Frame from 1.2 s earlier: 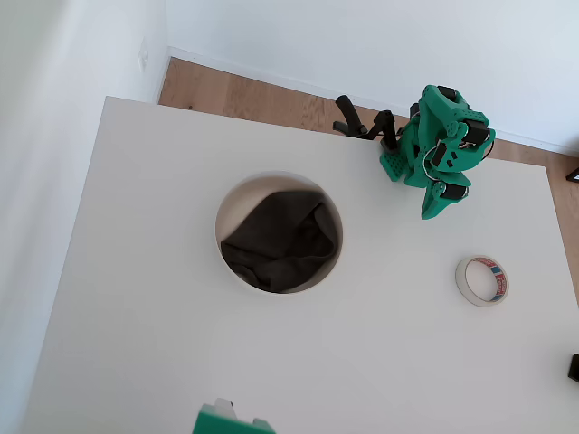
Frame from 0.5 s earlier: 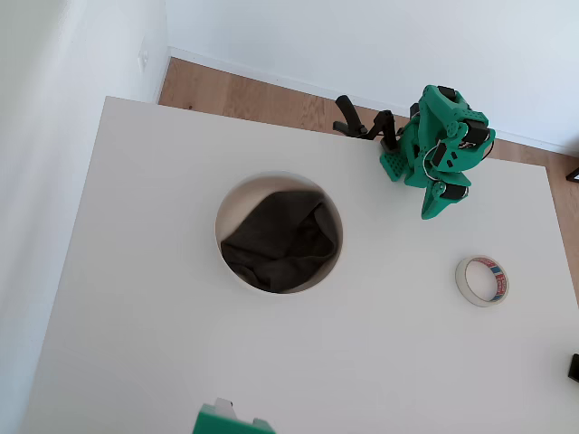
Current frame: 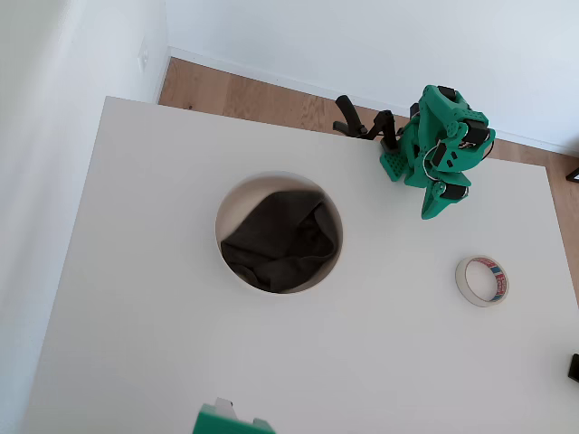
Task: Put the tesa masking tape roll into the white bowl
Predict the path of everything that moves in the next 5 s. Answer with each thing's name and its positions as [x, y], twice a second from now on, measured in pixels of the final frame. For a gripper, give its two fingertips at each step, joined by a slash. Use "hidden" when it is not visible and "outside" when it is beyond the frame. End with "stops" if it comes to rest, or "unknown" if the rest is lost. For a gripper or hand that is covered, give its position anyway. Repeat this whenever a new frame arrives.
gripper: [423, 220]/[423, 220] [424, 220]/[424, 220] [428, 226]/[428, 226] [442, 240]/[442, 240] [451, 243]/[452, 243] [455, 257]/[455, 257] [472, 265]/[474, 268] [471, 258]/[479, 275] [473, 256]/[479, 273] [472, 255]/[477, 269] [477, 254]/[478, 256]

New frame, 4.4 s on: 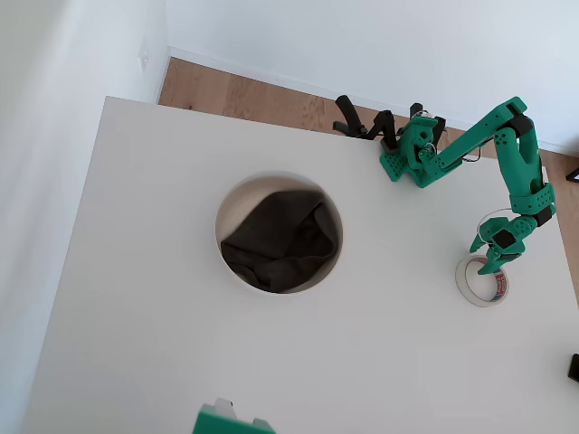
masking tape roll: [481, 280] [490, 278] [499, 272] [473, 243] [329, 199] [264, 218] [257, 241] stops
gripper: [470, 255]/[475, 271] [477, 254]/[478, 256] [493, 256]/[494, 258] [473, 236]/[473, 237] [321, 198]/[320, 198] [281, 217]/[279, 217] [285, 226]/[280, 226] [298, 220]/[298, 220] [441, 244]/[441, 244] [451, 223]/[451, 223] [429, 222]/[429, 222]

